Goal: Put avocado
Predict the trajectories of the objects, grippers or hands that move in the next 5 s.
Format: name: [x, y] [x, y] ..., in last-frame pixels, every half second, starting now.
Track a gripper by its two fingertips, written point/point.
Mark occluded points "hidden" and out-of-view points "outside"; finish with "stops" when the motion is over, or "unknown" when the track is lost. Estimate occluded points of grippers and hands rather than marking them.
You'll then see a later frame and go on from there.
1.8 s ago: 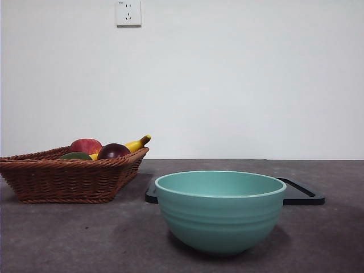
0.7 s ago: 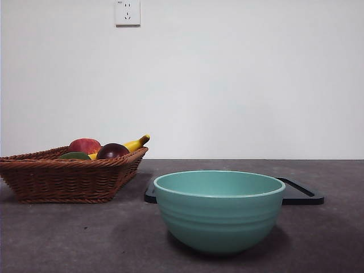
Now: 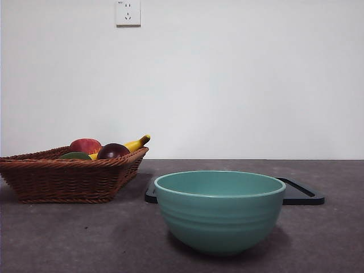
green avocado: [75, 167] [75, 167] [75, 167] [75, 167] [75, 167] [75, 167] [75, 167] [74, 167] [72, 162] [85, 117] [147, 72]
left gripper: outside outside [23, 0]/[63, 5] [22, 43]/[61, 26] [21, 74]/[70, 55] [31, 113]/[85, 95] [51, 153]/[103, 141] [55, 165]/[101, 156] [56, 165]/[91, 163] [69, 123]/[107, 124] [127, 80]/[171, 77]
right gripper: outside [343, 7]/[363, 20] outside outside outside [346, 23]/[363, 48] stops

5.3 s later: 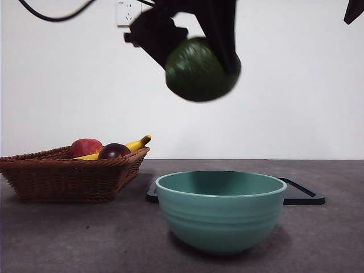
green avocado: [203, 69] [216, 144] [218, 197] [219, 209] [220, 209] [220, 209] [220, 209] [220, 209] [220, 209] [227, 211] [232, 175]
teal bowl: [220, 212] [220, 212] [220, 212] [221, 212] [222, 213] [222, 213] [222, 213] [222, 213] [222, 213] [223, 213] [221, 177]
left gripper: [179, 80]/[231, 75] [194, 151]/[247, 155] [195, 201]/[251, 207] [186, 161]/[247, 154] [173, 60]/[227, 27] outside outside outside outside outside outside
right gripper: [346, 23]/[363, 48] [346, 23]/[363, 48] [346, 23]/[363, 48] [346, 23]/[363, 48] [346, 23]/[363, 48] [344, 21]/[363, 47] [330, 34]/[360, 60] [282, 113]/[339, 140] [258, 166]/[318, 185] [259, 197]/[295, 204] [265, 171]/[273, 170]

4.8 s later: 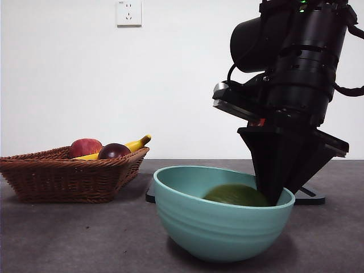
green avocado: [235, 213] [228, 128] [228, 140] [221, 168] stops
teal bowl: [224, 214] [219, 131] [221, 143] [223, 172] stops
right gripper: [271, 207]/[280, 204] [258, 127]/[264, 127] [253, 140]/[258, 142] [245, 168]/[274, 171] [266, 97]/[318, 89] [301, 67]/[359, 65] [342, 16]/[363, 25] [356, 9]/[363, 21] outside outside outside

